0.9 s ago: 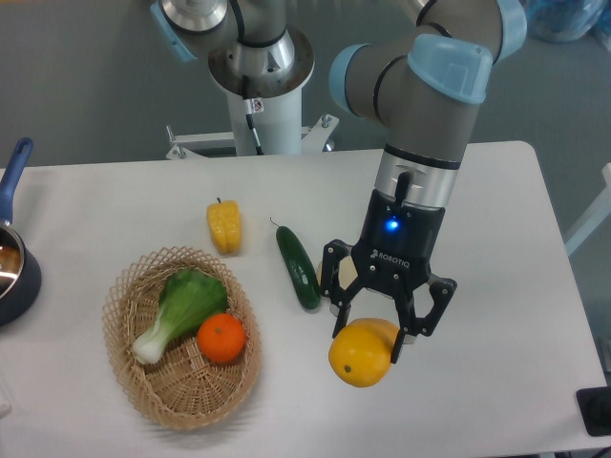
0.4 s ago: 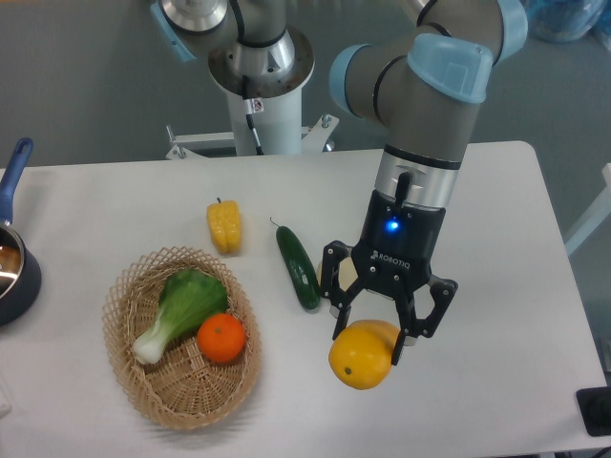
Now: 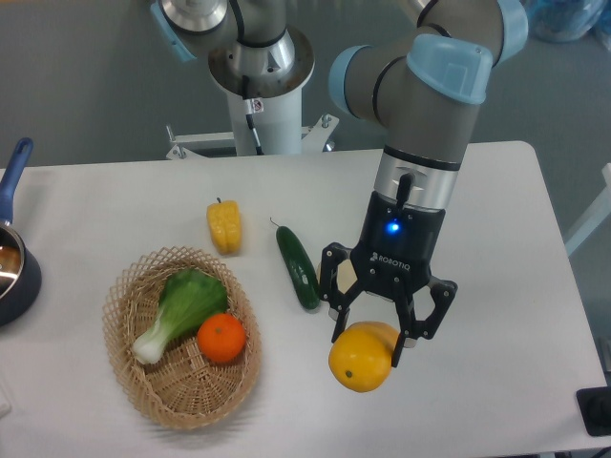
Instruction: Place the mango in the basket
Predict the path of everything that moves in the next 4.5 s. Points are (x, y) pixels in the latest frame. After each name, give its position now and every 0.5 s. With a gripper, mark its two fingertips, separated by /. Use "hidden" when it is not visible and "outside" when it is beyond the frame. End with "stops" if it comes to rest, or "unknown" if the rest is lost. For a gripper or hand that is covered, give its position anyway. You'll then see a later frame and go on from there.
yellow mango: (364, 356) (347, 360) (287, 357) (178, 337) (145, 327) (138, 311) (136, 306) (138, 305) (140, 302) (142, 299)
gripper: (383, 356)/(368, 350) (383, 359)/(368, 354) (328, 364)/(315, 359) (204, 343)/(196, 336) (175, 339)/(167, 331) (154, 314)/(147, 307) (157, 316)/(148, 307) (165, 323)/(143, 299) (176, 330)/(141, 293) (278, 368)/(234, 337)

